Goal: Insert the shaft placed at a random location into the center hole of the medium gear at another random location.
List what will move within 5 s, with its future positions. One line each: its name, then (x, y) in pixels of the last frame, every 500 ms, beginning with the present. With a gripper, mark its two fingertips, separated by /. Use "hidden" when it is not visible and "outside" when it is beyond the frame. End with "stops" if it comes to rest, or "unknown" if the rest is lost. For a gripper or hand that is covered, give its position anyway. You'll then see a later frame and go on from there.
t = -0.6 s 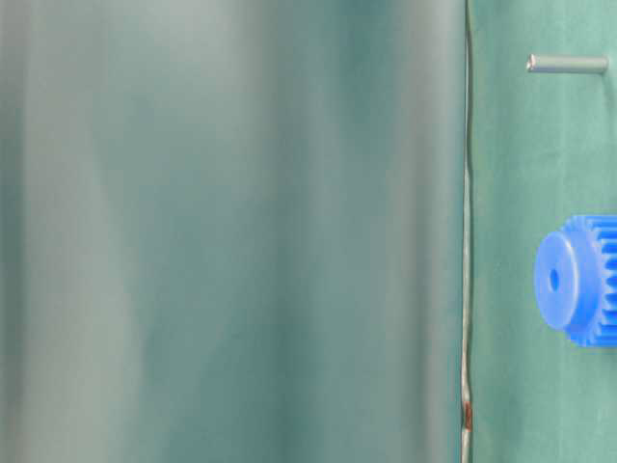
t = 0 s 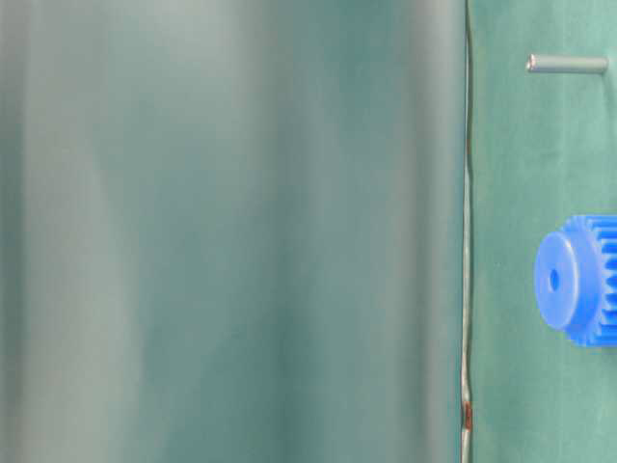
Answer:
silver metal shaft: (568, 64) (568, 64) (568, 64) (565, 64) (563, 64) (500, 87) (449, 101) (446, 155) (455, 219) (465, 283) (511, 292)
black robot gripper: outside outside (533, 66)/(492, 69) (535, 70)/(507, 73) (538, 73)/(522, 76) (475, 94)/(465, 94) (423, 109)/(415, 110) (418, 164)/(410, 165) (426, 230)/(418, 229) (433, 296)/(426, 294) (479, 307)/(470, 304)

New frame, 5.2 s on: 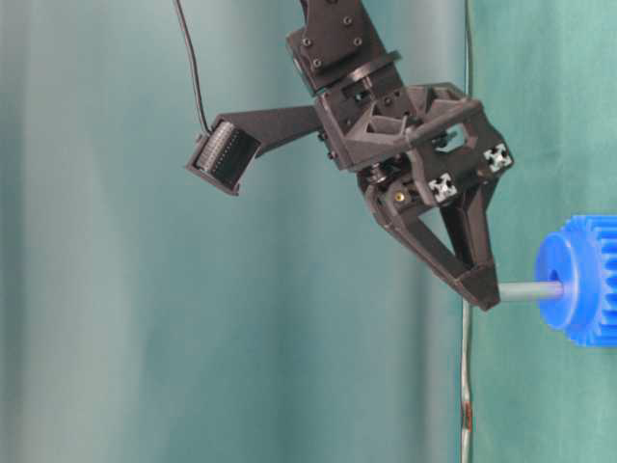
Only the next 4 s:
silver metal shaft: (523, 291) (508, 286) (500, 283) (512, 283) (514, 280) (523, 280) hidden hidden hidden
black robot gripper: (491, 307)/(481, 304) (476, 301)/(467, 298) (468, 298)/(460, 295) (481, 300)/(473, 297) (483, 295)/(475, 293) (491, 295)/(481, 292) (511, 296)/(494, 290) (535, 297)/(509, 286) (557, 297)/(522, 283)

